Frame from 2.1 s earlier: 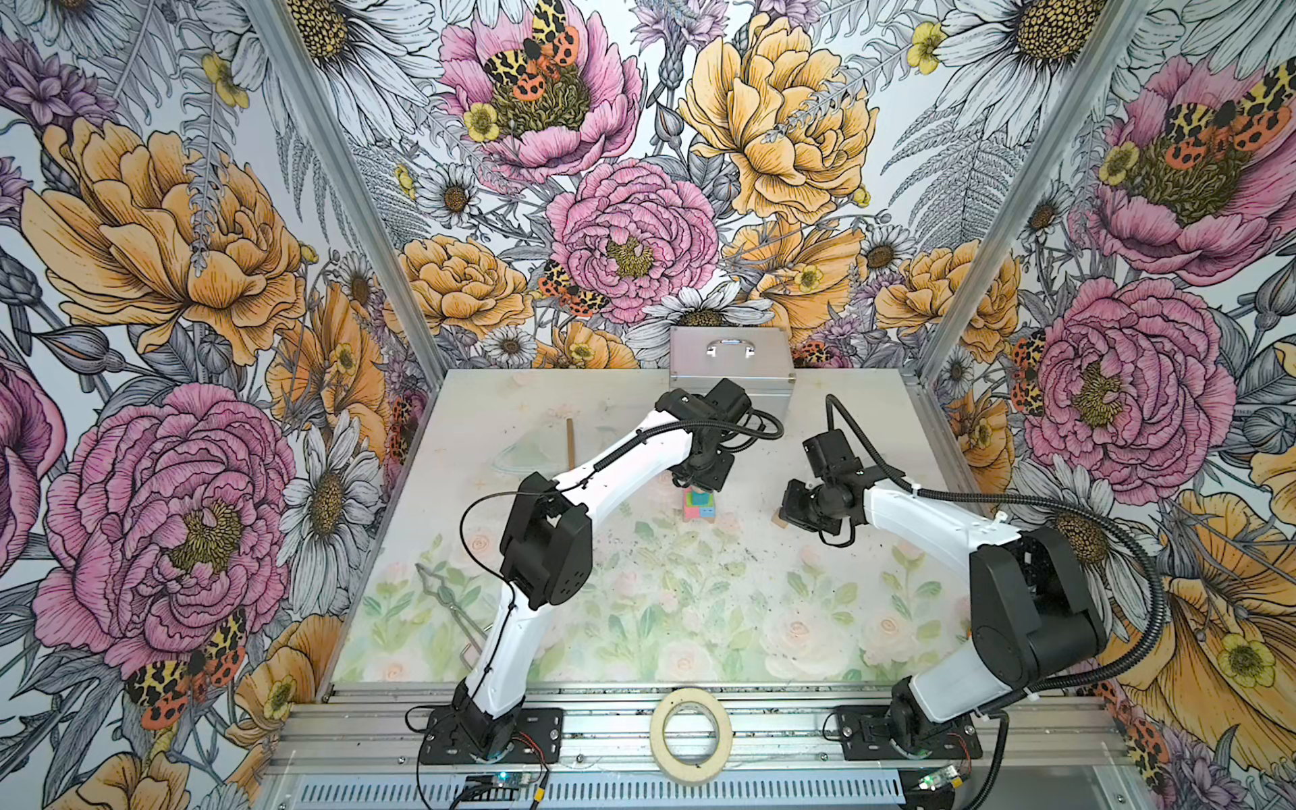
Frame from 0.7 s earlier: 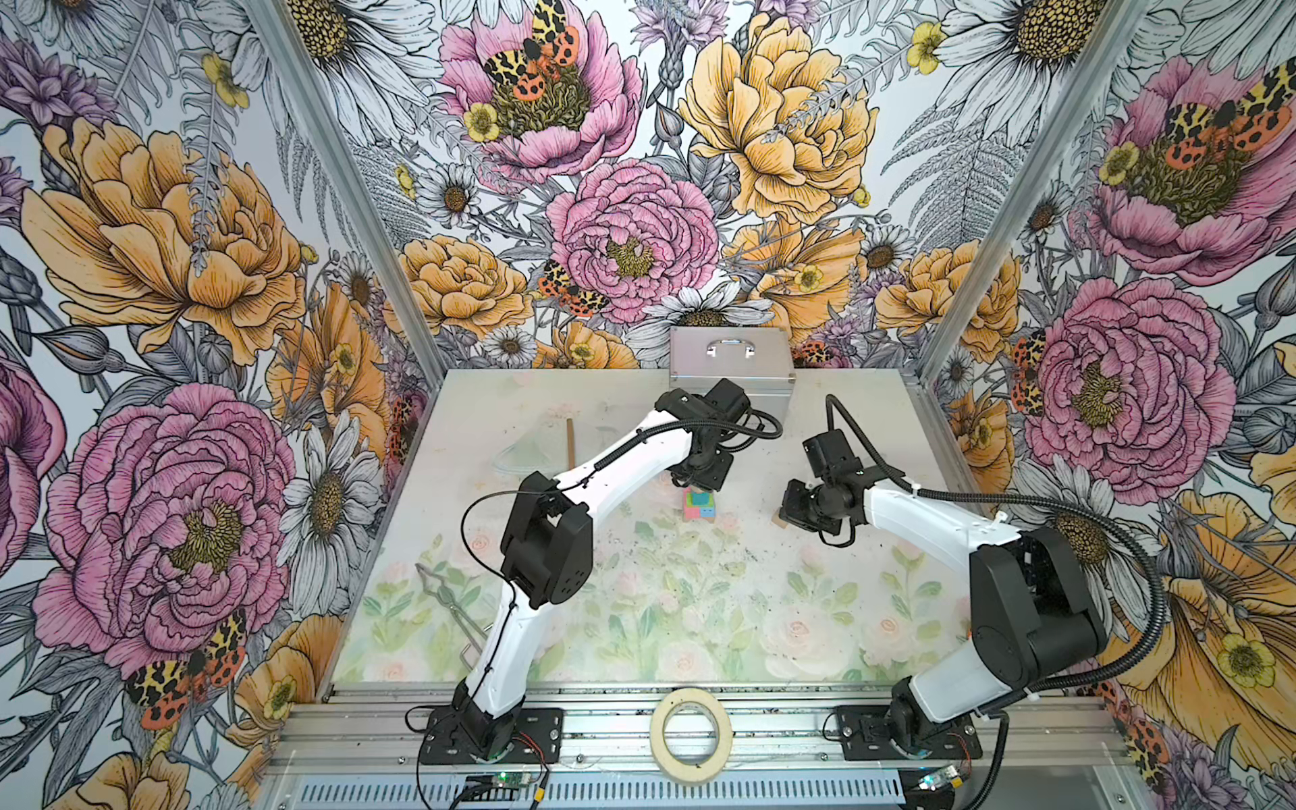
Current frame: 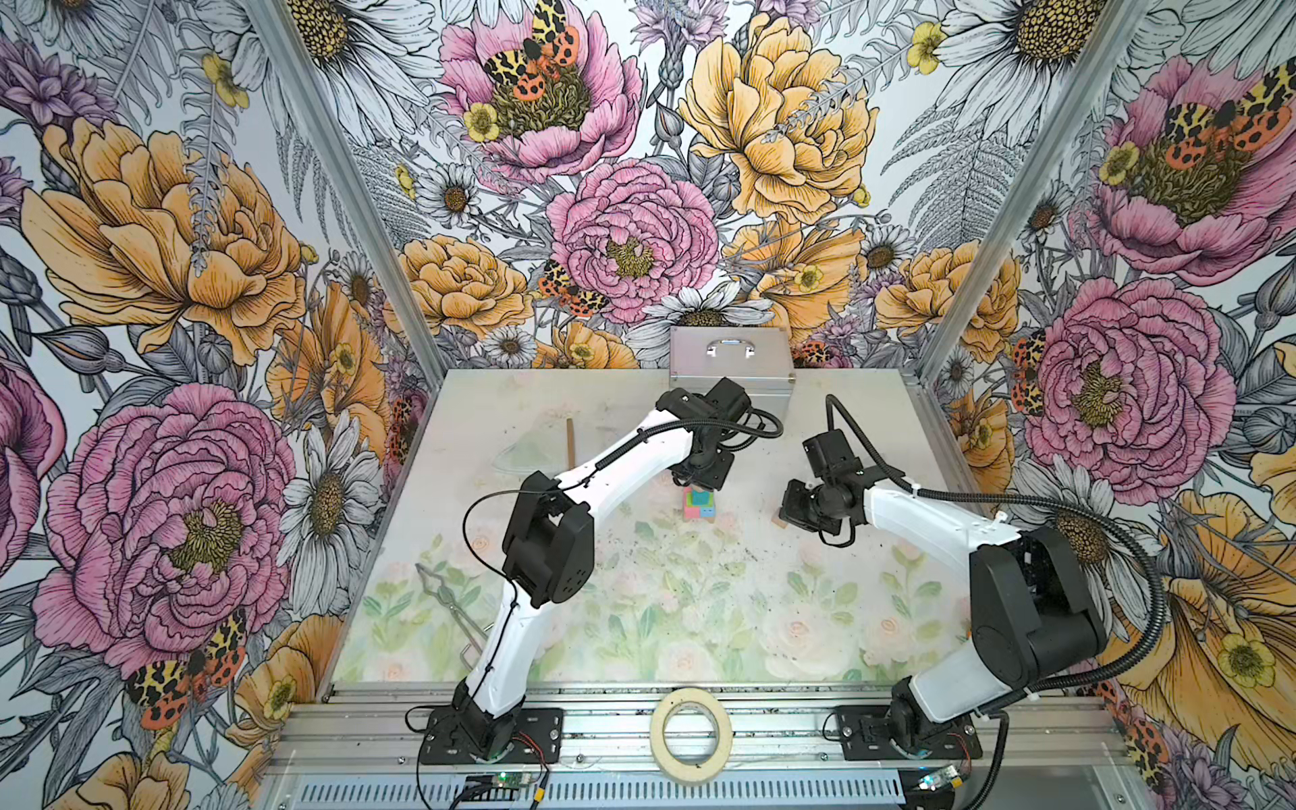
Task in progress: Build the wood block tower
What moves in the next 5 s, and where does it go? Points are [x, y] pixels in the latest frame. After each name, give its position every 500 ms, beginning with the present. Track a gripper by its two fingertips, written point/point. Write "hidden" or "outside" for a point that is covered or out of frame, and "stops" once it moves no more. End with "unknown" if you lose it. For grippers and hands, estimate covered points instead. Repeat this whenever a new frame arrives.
left gripper: [691, 480]/[711, 486] [691, 480]/[711, 486] [684, 478]/[715, 488] [676, 471]/[710, 481] [614, 454]/[642, 460] [646, 518]/[660, 496] [678, 533]/[685, 520] [688, 537]/[695, 524] [695, 531]/[703, 521] [692, 525]/[700, 515] [691, 520]/[699, 510]
right gripper: [780, 512]/[800, 522] [780, 512]/[800, 522] [780, 512]/[800, 522] [782, 507]/[802, 518] [780, 464]/[800, 474] [752, 431]/[771, 439] [731, 431]/[749, 438] [743, 441]/[761, 450] [761, 449]/[779, 457] stops

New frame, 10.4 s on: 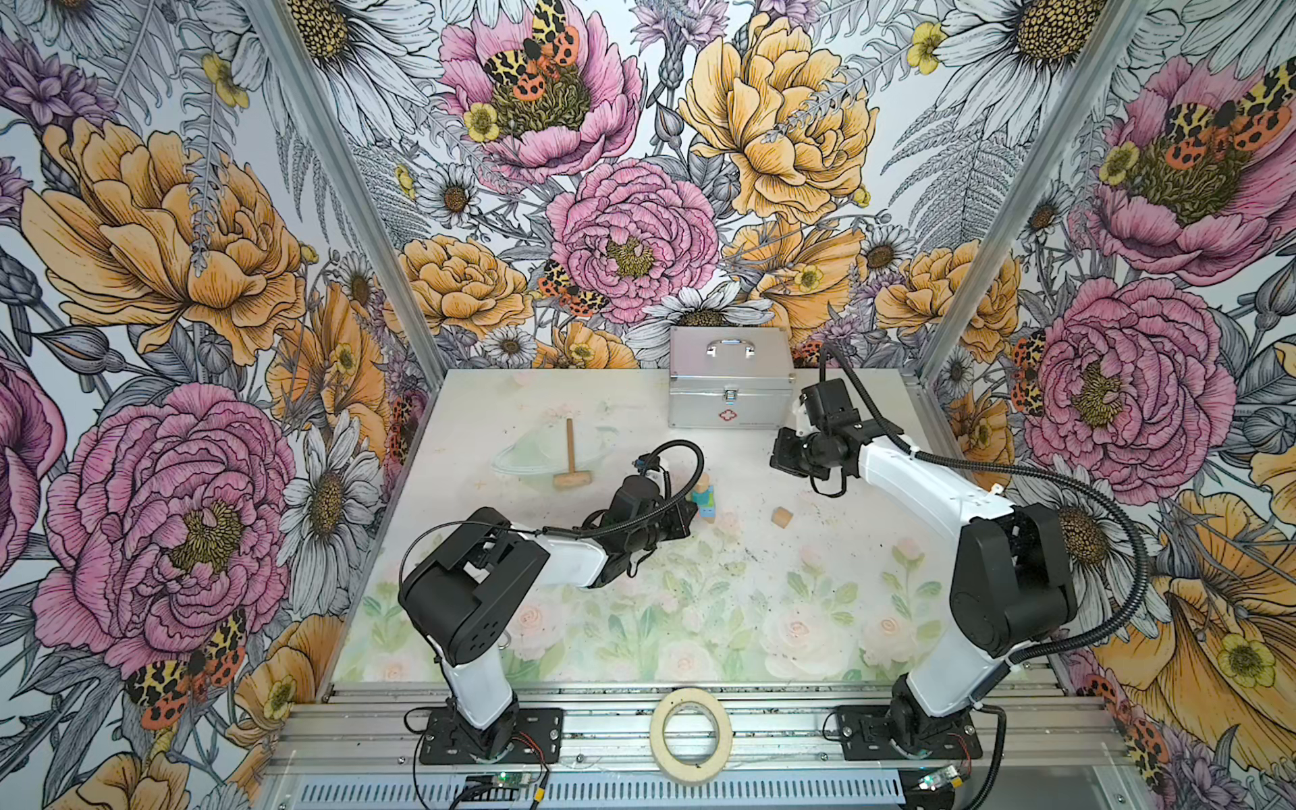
left gripper: [688, 516]/[697, 506] [688, 516]/[697, 506] [688, 516]/[697, 506] [688, 516]/[697, 506] [688, 516]/[697, 505] [685, 528]/[695, 514] [631, 513]/[643, 500] [595, 497]/[611, 490] [567, 484]/[587, 482] stops
right gripper: [772, 462]/[790, 470] [772, 462]/[790, 470] [772, 462]/[790, 470] [772, 462]/[790, 470] [773, 462]/[791, 470] [775, 462]/[793, 470] [787, 476]/[808, 488] [781, 490]/[806, 505] [770, 502]/[798, 520] [763, 500]/[796, 522] [772, 510]/[792, 522]

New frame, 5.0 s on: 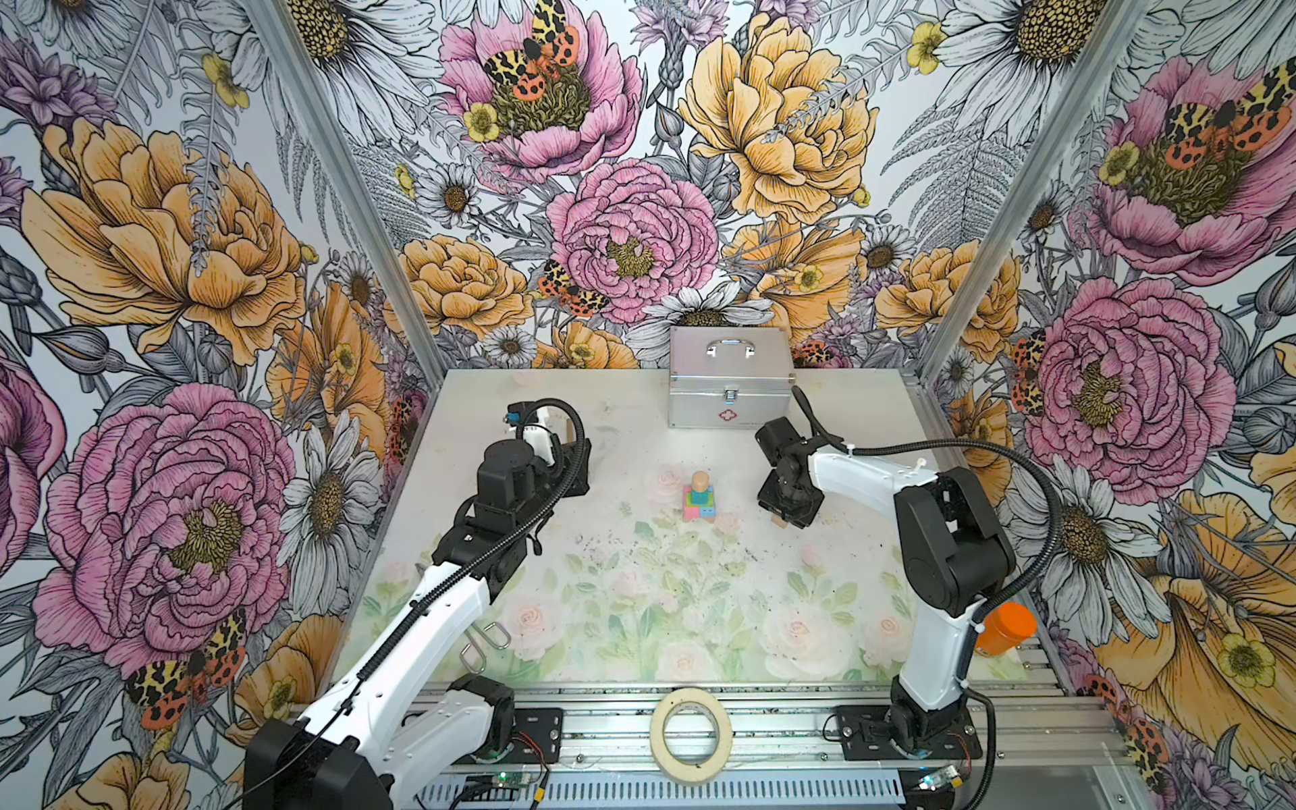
small natural wood block: [782, 516] [779, 511] [778, 493] [755, 457] [718, 456] [702, 462] stops
right gripper: [772, 510]/[792, 522] [769, 506]/[789, 516] [767, 489]/[788, 497] [744, 454]/[766, 458] [707, 455]/[729, 456] [691, 462]/[714, 462] stops

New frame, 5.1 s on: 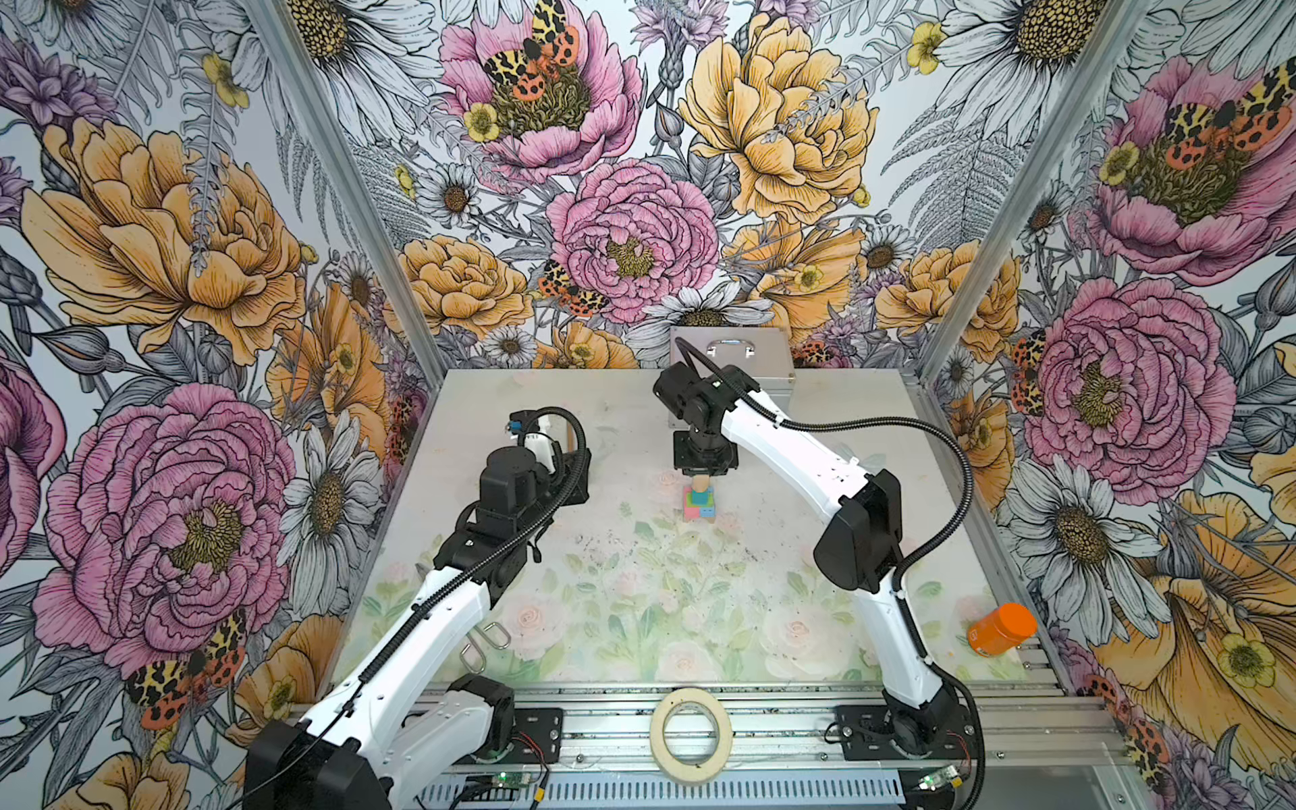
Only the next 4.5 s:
left gripper: [567, 490]/[587, 488] [567, 490]/[587, 488] [567, 490]/[587, 488] [567, 490]/[587, 488] [567, 490]/[587, 488] [567, 490]/[587, 488] [568, 493]/[588, 490] [581, 495]/[598, 490] [620, 486]/[635, 476] [650, 478]/[662, 464]
right gripper: [691, 472]/[713, 472] [691, 472]/[713, 472] [691, 472]/[713, 472] [690, 472]/[713, 472] [687, 472]/[714, 472] [685, 468]/[722, 469] [712, 450]/[746, 455] [768, 480]/[792, 490] [751, 484]/[772, 494] [733, 476]/[751, 486]

